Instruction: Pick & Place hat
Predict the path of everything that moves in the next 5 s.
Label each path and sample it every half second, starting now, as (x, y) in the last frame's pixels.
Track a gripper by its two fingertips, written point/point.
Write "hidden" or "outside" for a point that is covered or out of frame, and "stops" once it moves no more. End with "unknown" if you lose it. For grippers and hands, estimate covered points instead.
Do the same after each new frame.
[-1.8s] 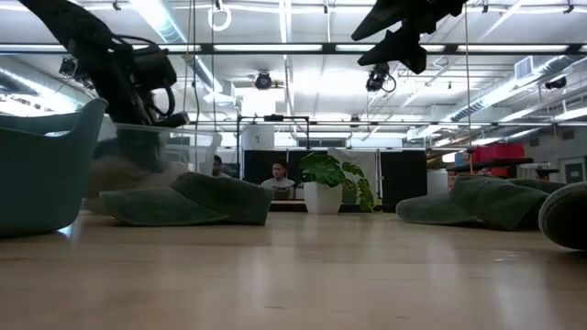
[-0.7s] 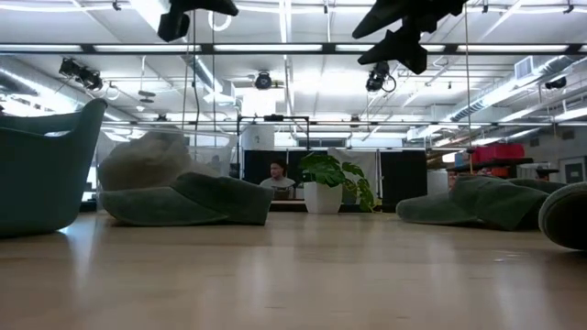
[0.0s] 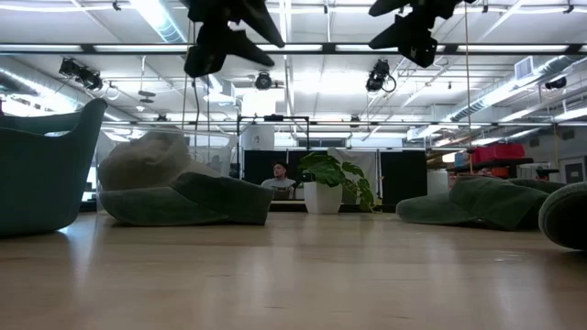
green cap: (188, 200) (188, 200) (188, 200) (188, 200) (188, 200) (197, 170) (185, 74) (141, 28) (88, 38) (35, 47) (11, 85)
robot's left gripper: (273, 75)/(282, 59) (271, 127)/(285, 112) (235, 152)/(243, 144) (236, 151)/(243, 144) (222, 176)/(219, 174) (212, 216)/(211, 215) (269, 47)/(269, 45) (112, 35)/(112, 34) (39, 66)/(39, 64) outside outside
robot's right gripper: (370, 15)/(370, 46) (395, 12)/(392, 46) (394, 21)/(390, 53) (420, 79)/(420, 98) (419, 111)/(428, 126) (382, 79)/(391, 100) stops

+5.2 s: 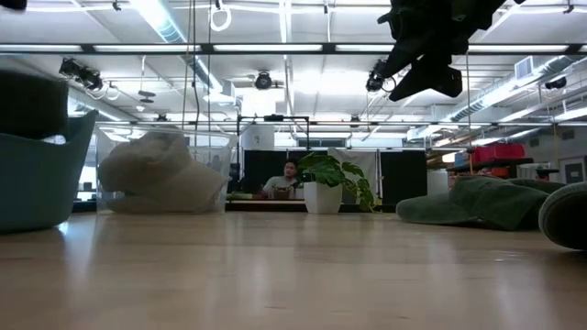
green cap: (9, 108) (23, 124) (44, 110) (49, 100) stops
green cap: (477, 203) (477, 203) (477, 203) (477, 203) (477, 208) (471, 197) (442, 132) (404, 107) (365, 92) (309, 75) (254, 58)
teal plastic basket: (31, 175) (50, 176) (64, 174) (68, 173) stops
robot's left gripper: outside outside (22, 150)/(22, 125) (112, 50)/(114, 12) (189, 46)/(195, 18) (204, 55)/(208, 32) (205, 57)/(212, 34) (248, 65)/(271, 43) (284, 47)/(304, 21) (289, 41)/(300, 26) (272, 26)/(273, 25)
robot's right gripper: (382, 78)/(390, 100) (381, 78)/(389, 99) (396, 97)/(404, 114) (453, 153)/(448, 153) (471, 203)/(459, 198) (467, 200)/(466, 199) (437, 132)/(437, 132) (359, 53)/(359, 53) (357, 72)/(357, 72) (330, 46)/(330, 45) (344, 56)/(338, 55)

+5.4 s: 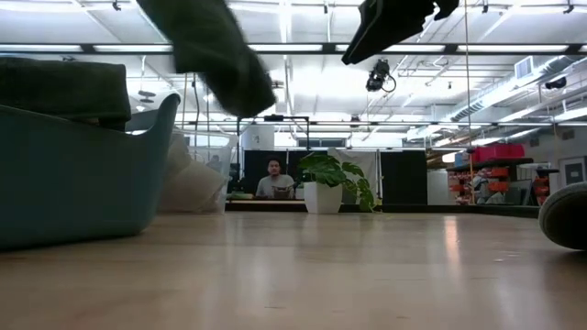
green cap: (50, 96) (50, 96) (51, 98) (109, 121) (164, 134) (172, 137) (170, 138) (170, 138) (165, 136) stops
green cap: (209, 44) (116, 42) (32, 44) (52, 64) (104, 65) (120, 69) (118, 81) (115, 87) (109, 93) (103, 96) (103, 95)
teal plastic basket: (70, 172) (70, 172) (70, 172) (84, 174) (104, 167) stops
robot's left gripper: outside outside outside (74, 35)/(78, 34) (125, 26)/(129, 24) (114, 37)/(134, 24) outside (145, 38)/(145, 38) (130, 96)/(130, 96) (103, 66)/(103, 66) (106, 70)/(106, 70)
robot's right gripper: (351, 62)/(344, 63) (347, 69)/(343, 69) (342, 63)/(338, 66) (335, 56)/(332, 60) (333, 54)/(330, 58) (322, 33)/(318, 41) (321, 31)/(317, 40) (320, 30)/(317, 39) (319, 29)/(317, 40) (319, 31)/(317, 42) (317, 35)/(315, 46)

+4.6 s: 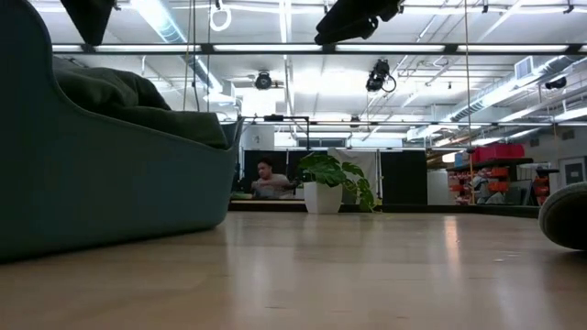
green cap: (103, 95) (103, 95) (86, 97) (79, 95) stops
green cap: (576, 215) (576, 215) (576, 215) (576, 215) (576, 215) (576, 215) (576, 215) (575, 219) (572, 223) (567, 218) (510, 161)
robot's left gripper: (102, 61)/(102, 61) (102, 82)/(102, 82) (107, 117)/(107, 117) (91, 169)/(92, 169) (178, 63)/(178, 63) (220, 57)/(225, 54) (252, 51)/(265, 39) (249, 42)/(261, 28) (248, 40)/(261, 26) (249, 40)/(261, 26) (248, 26)/(262, 7)
robot's right gripper: (318, 32)/(317, 42) (317, 36)/(315, 46) (318, 36)/(316, 46) (318, 36)/(316, 46) (363, 31)/(354, 51) outside/(576, 54) outside outside outside outside outside

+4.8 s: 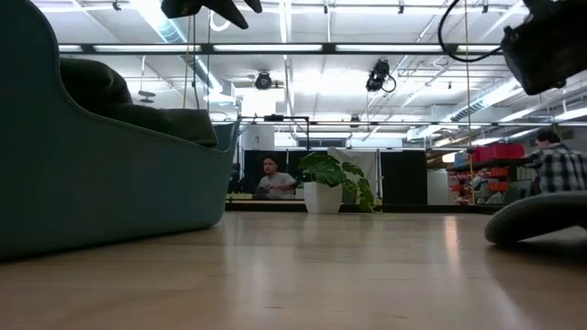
green cap: (152, 132) (152, 132) (152, 132) (152, 132) (152, 132) (152, 132) (153, 132) (156, 133) (157, 134) (157, 135) (145, 143)
green cap: (81, 93) (81, 93) (81, 93) (81, 93) (81, 93) (81, 93) (83, 94) (92, 100) (92, 104) (92, 103) (73, 103)
green cap: (555, 216) (442, 78) (378, 61) (337, 46) (314, 42) (262, 42) (175, 35) (207, 35) (182, 52) (179, 54) (145, 62)
robot's left gripper: (248, 39)/(261, 25) outside outside (246, 18)/outside outside outside outside outside outside outside outside
robot's right gripper: outside (477, 65)/(476, 66) (344, 31)/(344, 31) (360, 28)/(360, 28) (328, 8)/(328, 8) (333, 3)/(327, 9) (351, 13)/(341, 21) (347, 11)/(338, 20) outside/(311, 4) outside outside

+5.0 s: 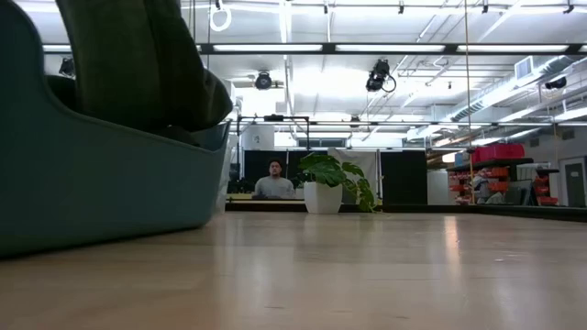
green cap: (145, 62) (150, 64) (257, 194) (255, 194) (254, 194) (261, 194) (290, 138) (300, 87) (286, 72) (271, 61) (237, 50)
robot's left gripper: outside outside outside outside outside outside outside outside (285, 16)/outside (296, 23)/(304, 5) outside
robot's right gripper: outside outside outside (291, 42)/(289, 46) (272, 159)/(270, 168) (282, 208)/(279, 213) (306, 83)/(306, 84) (319, 12)/(319, 12) outside outside (316, 6)/(314, 20)

